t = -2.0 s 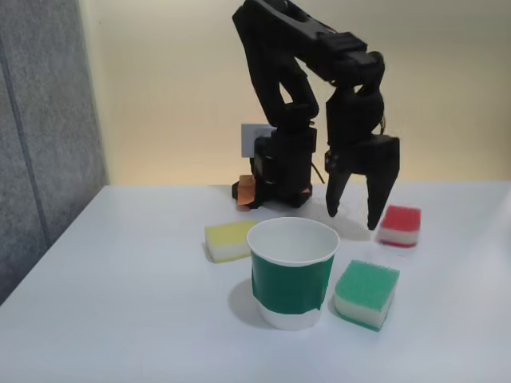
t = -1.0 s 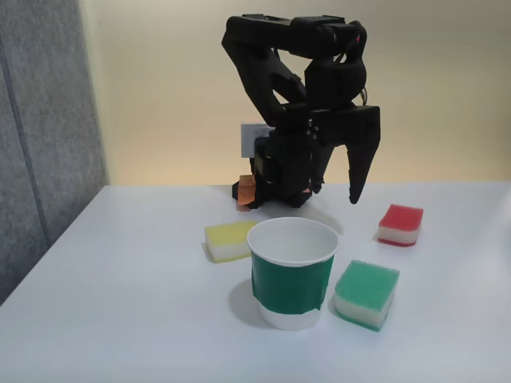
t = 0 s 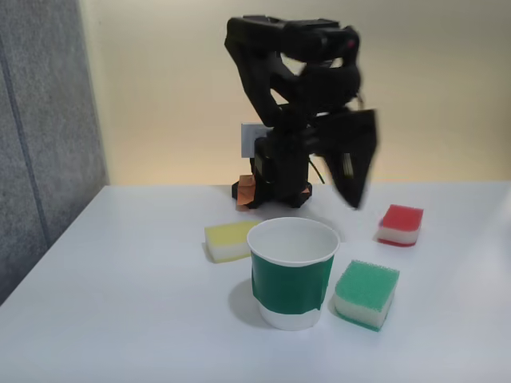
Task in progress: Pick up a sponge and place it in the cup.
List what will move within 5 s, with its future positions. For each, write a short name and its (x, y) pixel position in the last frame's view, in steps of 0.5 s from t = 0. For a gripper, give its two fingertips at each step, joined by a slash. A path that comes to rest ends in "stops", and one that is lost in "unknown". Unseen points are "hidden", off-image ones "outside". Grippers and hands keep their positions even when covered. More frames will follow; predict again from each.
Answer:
red and white sponge: (400, 225) (400, 225) (409, 226) (450, 240) (419, 202) (327, 189) (284, 225) (295, 255) (291, 257) stops
black robot gripper: (352, 206)/(357, 208) (422, 199)/(442, 199) (398, 219)/(446, 220) (428, 240)/(466, 244) (401, 197)/(424, 203) (313, 183)/(332, 193) (247, 200)/(295, 212) (260, 195)/(324, 197) (279, 214)/(292, 214) (279, 218)/(282, 220) (279, 218)/(282, 219)

